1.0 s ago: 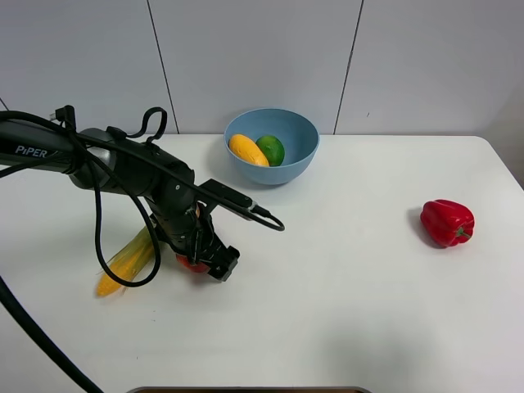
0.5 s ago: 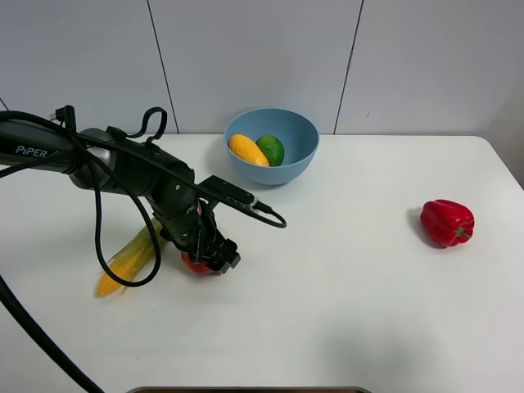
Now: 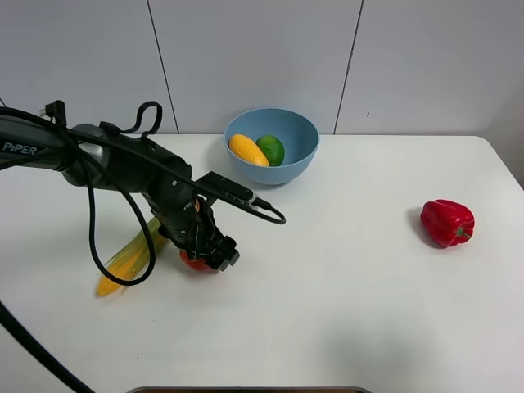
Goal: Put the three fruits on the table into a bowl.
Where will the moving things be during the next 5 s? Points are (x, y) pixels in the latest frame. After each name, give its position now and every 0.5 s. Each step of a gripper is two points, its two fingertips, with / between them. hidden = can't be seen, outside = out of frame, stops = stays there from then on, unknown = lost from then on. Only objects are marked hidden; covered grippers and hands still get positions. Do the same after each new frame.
red apple: (199, 253) (207, 179) (230, 118) (250, 88) (266, 96) (271, 119) (271, 122) (285, 127) (293, 136) (294, 148) (291, 151)
black robot gripper: (219, 264)/(187, 246) (226, 196)/(197, 170) (249, 138)/(220, 113) (268, 109)/(240, 87) (280, 118)/(257, 98) (283, 139)/(262, 120) (283, 143)/(262, 124) (283, 149)/(266, 125) (261, 127)/(247, 108) (218, 79)/(203, 75) outside

